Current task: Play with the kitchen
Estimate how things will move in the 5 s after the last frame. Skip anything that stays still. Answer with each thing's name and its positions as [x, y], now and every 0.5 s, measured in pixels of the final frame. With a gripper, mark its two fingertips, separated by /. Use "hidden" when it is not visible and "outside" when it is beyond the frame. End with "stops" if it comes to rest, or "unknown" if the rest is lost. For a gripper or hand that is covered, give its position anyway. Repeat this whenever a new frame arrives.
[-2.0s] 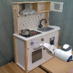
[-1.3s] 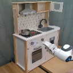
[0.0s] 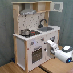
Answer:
white oven door with window and grey handle: [37, 56] [37, 56] [37, 56] [37, 56] [37, 56] [37, 56] [37, 56] [37, 56] [37, 56] [38, 57] [39, 57]
gripper: [45, 43]/[45, 49] [45, 44]/[45, 50] [46, 44]/[45, 51] [43, 43]/[43, 48] [43, 43]/[43, 48] [43, 44]/[43, 49] [42, 45]/[43, 50] [41, 44]/[41, 49] [40, 44]/[41, 50] [41, 47]/[41, 47] [42, 48]/[42, 48]

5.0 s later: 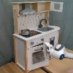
white oven door with window and grey handle: [39, 57] [39, 58] [40, 59] [41, 59] stops
gripper: [42, 48]/[42, 48] [43, 49]/[43, 49] [43, 50]/[43, 50] [43, 51]/[43, 51] [43, 49]/[43, 54] [42, 49]/[42, 55] [41, 47]/[41, 53] [40, 45]/[40, 50] [40, 42]/[41, 47] [40, 38]/[41, 43] [41, 34]/[42, 39]

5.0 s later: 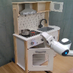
gripper: [41, 34]/[42, 39] [42, 30]/[44, 35] [43, 27]/[46, 31] [45, 24]/[48, 29] [46, 24]/[51, 28] [48, 24]/[53, 28] [50, 24]/[55, 28] [52, 25]/[58, 28] [53, 28]/[59, 31] [53, 32]/[59, 34] [52, 34]/[59, 36]

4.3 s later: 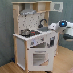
gripper: [53, 30]/[59, 33] [52, 34]/[59, 35] [51, 36]/[58, 37] [50, 38]/[57, 38] [49, 39]/[55, 39] [47, 40]/[54, 41] [46, 42]/[52, 43] [47, 44]/[50, 44] [49, 46]/[49, 46] [50, 49]/[50, 49] [50, 52]/[50, 52]

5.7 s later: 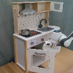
white oven door with window and grey handle: [41, 61] [41, 62] [41, 63] [40, 63] [40, 63] [40, 64] stops
gripper: [50, 54]/[50, 54] [49, 55]/[49, 55] [50, 56]/[50, 56] [49, 56]/[49, 56] [48, 56]/[48, 56] [47, 57]/[47, 57] [45, 55]/[45, 55] [43, 51]/[46, 53] [41, 49]/[47, 52] [41, 47]/[48, 51] [42, 45]/[48, 49]

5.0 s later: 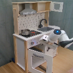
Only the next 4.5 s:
gripper: [42, 45]/[48, 49] [43, 42]/[49, 45] [45, 39]/[51, 42] [47, 37]/[53, 40] [48, 35]/[54, 37] [49, 33]/[55, 35] [50, 32]/[56, 34] [50, 33]/[56, 34] [48, 35]/[54, 34] [46, 36]/[51, 35]

